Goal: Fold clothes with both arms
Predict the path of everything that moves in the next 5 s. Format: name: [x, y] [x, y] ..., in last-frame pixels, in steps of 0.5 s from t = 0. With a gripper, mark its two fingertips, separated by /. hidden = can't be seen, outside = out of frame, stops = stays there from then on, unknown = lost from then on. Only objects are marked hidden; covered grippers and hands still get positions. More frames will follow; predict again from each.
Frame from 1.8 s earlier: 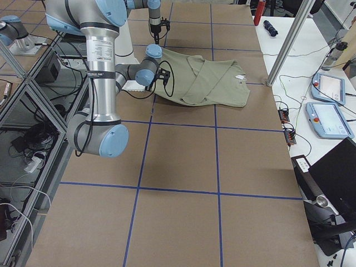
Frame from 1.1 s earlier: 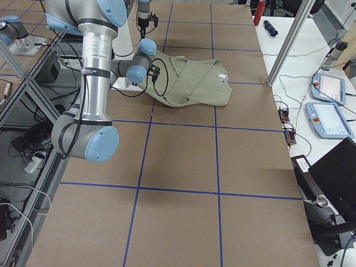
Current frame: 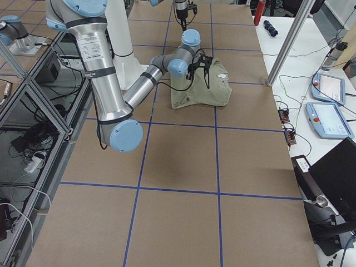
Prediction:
robot's left gripper: [185, 35]/[185, 35] [199, 38]/[199, 38] [209, 47]/[209, 47] [214, 52]/[214, 53] [216, 53]/[216, 53] [216, 53]/[216, 53] [216, 53]/[216, 54] [216, 54]/[216, 54] [216, 52]/[217, 55] [215, 48]/[217, 54] [215, 47]/[216, 53]
robot's right gripper: [193, 78]/[193, 78] [213, 83]/[212, 84] [219, 92]/[219, 92] [219, 98]/[219, 99] [222, 99]/[221, 99] [224, 100]/[224, 101] [225, 101]/[225, 101] [223, 100]/[223, 100] [222, 94]/[220, 102] [212, 91]/[208, 102] [190, 96]/[186, 108]

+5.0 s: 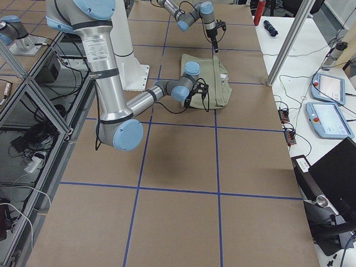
olive green shirt: [205, 83] [205, 83] [205, 83] [204, 83] [190, 90] [175, 98] [169, 101] stops
robot's left gripper: [215, 47]/[217, 53] [214, 47]/[216, 53] [214, 47]/[216, 53] [214, 47]/[216, 53] [214, 47]/[216, 52] [213, 48]/[215, 53] [209, 50]/[210, 55] [190, 56]/[191, 61] [173, 64]/[174, 69] [171, 66]/[171, 71] [171, 68]/[172, 72]
robot's right gripper: [191, 96]/[187, 107] [185, 100]/[181, 110] [183, 104]/[182, 108] [181, 105]/[181, 106] [163, 109]/[162, 109] [132, 107]/[131, 108] [133, 100]/[129, 108] [165, 87]/[159, 99] [181, 82]/[175, 95] stops

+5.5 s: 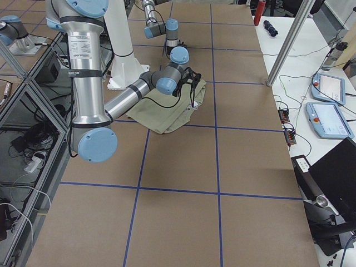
olive green shirt: [169, 101] [174, 98] [180, 95] [191, 91] [203, 87] [208, 85] stops
robot's left gripper: [173, 71]/[173, 72] [178, 70]/[178, 70] [194, 66]/[194, 67] [214, 61]/[214, 61] [230, 63]/[230, 64] [239, 66]/[240, 68] [241, 59]/[243, 64] [233, 53]/[234, 57] [222, 45]/[223, 49] [215, 40]/[215, 44] [214, 40]/[214, 44]
robot's right gripper: [184, 83]/[178, 95] [184, 83]/[178, 96] [185, 83]/[178, 96] [186, 83]/[179, 95] [186, 82]/[179, 94] [186, 81]/[180, 94] [188, 82]/[182, 95] [194, 86]/[188, 98] [196, 86]/[193, 98] [184, 84]/[183, 93] [177, 85]/[177, 93]

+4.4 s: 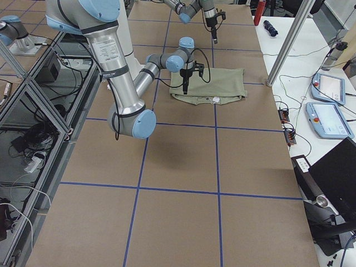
robot's left gripper: [216, 40]/[216, 44] [214, 40]/[214, 44] [213, 41]/[213, 45] [213, 42]/[212, 46] [212, 42]/[212, 46] [211, 44]/[211, 48] stops
robot's right gripper: [187, 85]/[185, 94] [177, 85]/[177, 93] [177, 86]/[177, 94] [175, 90]/[175, 97] [175, 92]/[175, 99] [174, 99]/[174, 106] [176, 99]/[176, 106] [185, 91]/[187, 98] [187, 93]/[189, 100] [185, 93]/[187, 101] [183, 96]/[185, 103]

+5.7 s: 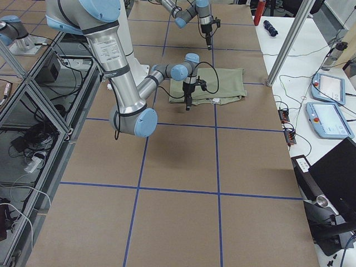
robot's left gripper: [210, 46]/[210, 50] [210, 46]/[210, 50] [211, 43]/[211, 47] [212, 41]/[211, 44] [212, 40]/[211, 44] stops
robot's right gripper: [186, 103]/[187, 110] [192, 97]/[194, 105] [202, 91]/[205, 99] [208, 92]/[211, 99] [209, 93]/[212, 101] [210, 97]/[213, 105] [214, 105]/[217, 114] [220, 98]/[224, 106] [226, 91]/[230, 98] [226, 92]/[230, 99] [227, 94]/[231, 101]

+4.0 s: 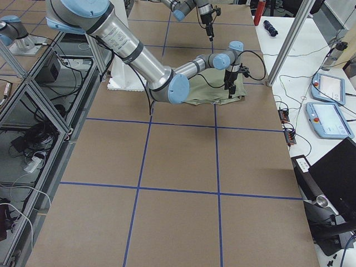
robot's left gripper: [213, 38]/[212, 41] [213, 38]/[212, 41] [213, 38]/[212, 41] [213, 37]/[212, 41] [213, 38]/[212, 41] [212, 38]/[211, 41] [202, 44]/[203, 46] [186, 57]/[190, 60] [173, 66]/[177, 70] [171, 68]/[175, 73] [172, 69]/[177, 73]
robot's right gripper: [225, 90]/[229, 98] [226, 92]/[230, 99] [227, 94]/[231, 101] [231, 98]/[235, 105] [237, 101]/[242, 108] [238, 97]/[244, 104] [227, 87]/[232, 96] [206, 84]/[208, 94] [194, 84]/[196, 95] stops

